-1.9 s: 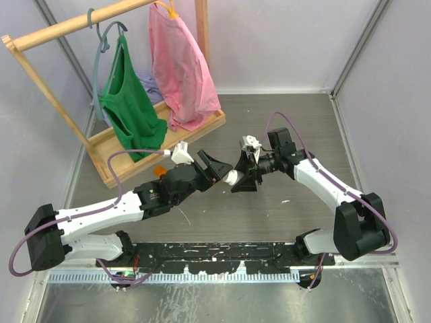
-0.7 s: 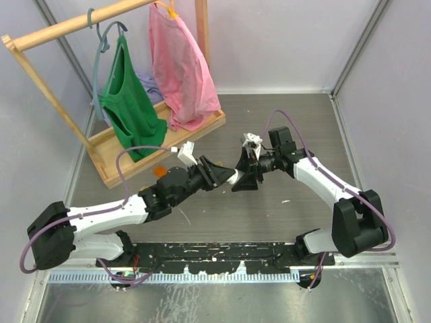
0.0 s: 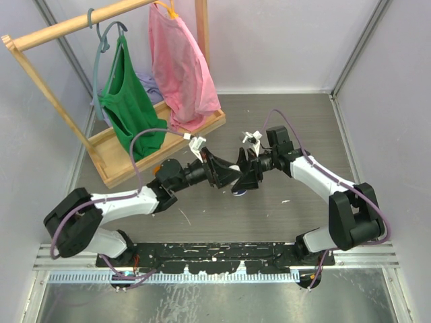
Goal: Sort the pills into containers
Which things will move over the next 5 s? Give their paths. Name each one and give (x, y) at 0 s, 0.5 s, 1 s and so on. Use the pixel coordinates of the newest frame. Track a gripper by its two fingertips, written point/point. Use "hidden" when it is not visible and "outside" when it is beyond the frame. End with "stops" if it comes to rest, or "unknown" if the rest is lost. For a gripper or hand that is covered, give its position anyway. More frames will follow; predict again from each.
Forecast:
robot's left gripper: (237, 167)/(243, 173) (210, 166)/(222, 175) (200, 166)/(214, 163) (218, 168)/(234, 161) (224, 171)/(240, 167) (229, 170)/(238, 168) (228, 173)/(234, 177) (211, 166)/(226, 175) (201, 166)/(216, 170) (216, 171)/(240, 172) (223, 174)/(237, 174)

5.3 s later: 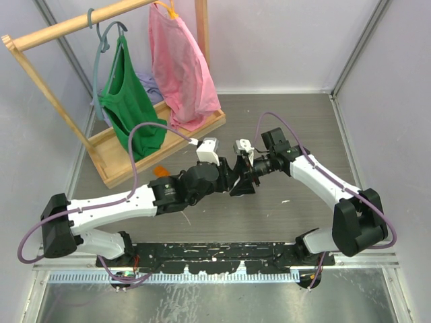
robot's left gripper: (227, 174)/(236, 175) (229, 177)/(234, 183) (213, 171)/(227, 187) (202, 169)/(217, 172) (212, 174)/(229, 171) (220, 174)/(235, 171) (224, 176)/(234, 174) (226, 177)/(235, 179) (226, 170)/(235, 182) (208, 165)/(220, 174) (214, 172)/(234, 172)

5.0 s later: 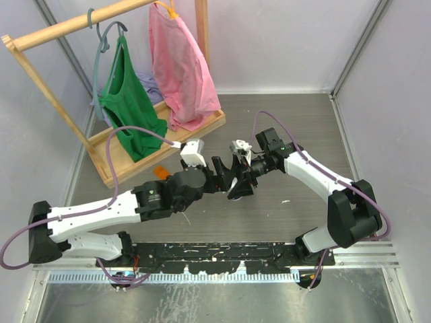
white pill bottle: (233, 186) (233, 186) (233, 186) (233, 186) (233, 186) (233, 186) (233, 186) (232, 186) (224, 189) (180, 185) hidden
robot's left gripper: (214, 172)/(234, 172) (217, 175)/(233, 175) (225, 177)/(235, 177) (225, 178)/(234, 179) (217, 172)/(234, 181) (210, 165)/(231, 170) (219, 175)/(235, 177) (225, 176)/(234, 178) (216, 177)/(225, 178) (168, 173)/(177, 173) (142, 166)/(152, 164)

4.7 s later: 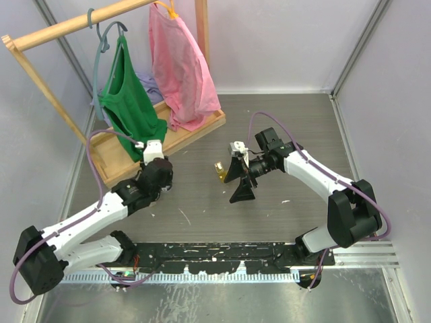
white pill bottle: (164, 184) hidden hidden hidden hidden (140, 185) stops
robot's left gripper: (156, 172)/(166, 171) (137, 168)/(147, 165) (128, 174)/(144, 168) (156, 167)/(174, 164) (190, 169)/(196, 166) (197, 166)/(203, 164) (206, 163)/(211, 161) (212, 166)/(216, 165) (213, 168)/(218, 167) (214, 169)/(220, 169) (215, 175)/(220, 175)
robot's right gripper: (230, 201)/(224, 182) (230, 201)/(224, 182) (227, 194)/(226, 176) (228, 178)/(236, 169) (230, 173)/(237, 172) (230, 171)/(236, 172) (230, 172)/(235, 173) stops

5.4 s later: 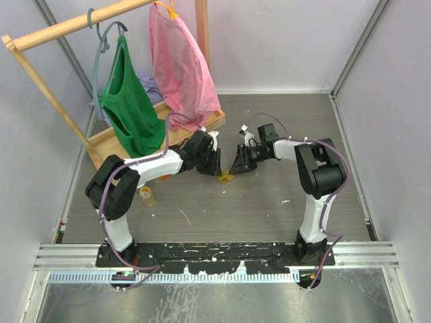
robot's left gripper: (217, 174)/(222, 174) (221, 177)/(223, 177) (224, 172)/(225, 173) (224, 177)/(224, 177) (223, 177)/(223, 177) (212, 168)/(221, 170) (178, 157)/(196, 167) (148, 132)/(168, 144) (139, 135)/(158, 151) (136, 138)/(155, 155) (143, 139)/(163, 157)
robot's right gripper: (230, 174)/(232, 174) (229, 174)/(232, 174) (229, 174)/(232, 174) (229, 174)/(232, 174) (229, 174)/(232, 174) (231, 172)/(236, 171) (256, 146)/(268, 129) (273, 88)/(299, 66) (277, 79)/(301, 64) (280, 77)/(304, 65) (281, 76)/(306, 67)

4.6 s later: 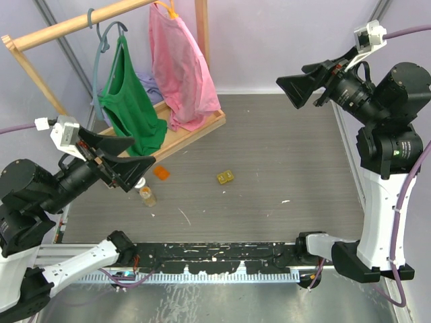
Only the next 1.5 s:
robot's left gripper: (138, 138)/(158, 155) (143, 139)/(163, 157) (146, 140)/(166, 158) (152, 144)/(172, 161)
robot's right gripper: (280, 77)/(304, 66) (282, 76)/(306, 67) (286, 76)/(311, 70) (290, 76)/(315, 70)

